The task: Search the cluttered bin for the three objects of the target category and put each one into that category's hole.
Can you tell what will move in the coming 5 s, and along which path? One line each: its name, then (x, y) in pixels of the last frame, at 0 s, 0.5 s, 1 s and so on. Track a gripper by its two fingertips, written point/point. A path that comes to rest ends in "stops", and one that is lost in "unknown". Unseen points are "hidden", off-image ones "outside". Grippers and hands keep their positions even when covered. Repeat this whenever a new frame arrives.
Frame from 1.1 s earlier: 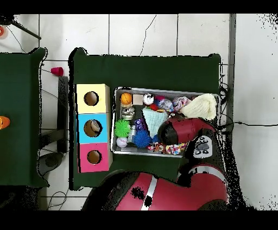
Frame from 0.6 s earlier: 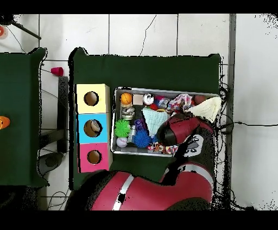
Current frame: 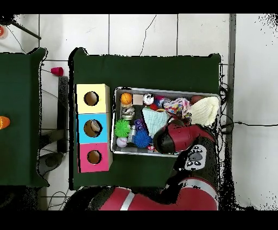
polka-dot cloth: (179, 108) (174, 111) (170, 114) (151, 119) (136, 124) (139, 126) (140, 127) (140, 127) hidden (140, 127) (140, 127)
gripper: (184, 119)/(184, 119) (178, 122)/(178, 122) (163, 126)/(163, 126) (142, 133)/(142, 133) (124, 133)/(125, 134) (123, 132)/(128, 139) (128, 138)/(133, 145) (137, 128)/(142, 136) (158, 115)/(163, 123) (171, 105)/(176, 113) (171, 96)/(176, 103)

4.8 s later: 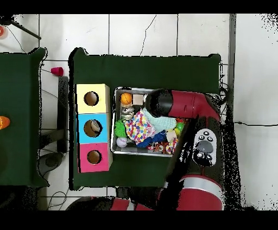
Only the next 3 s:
gripper: (172, 100)/(177, 107) (169, 91)/(174, 98) (166, 88)/(171, 94) (166, 87)/(171, 94) (165, 86)/(170, 93) (160, 88)/(165, 95) (154, 91)/(159, 98)

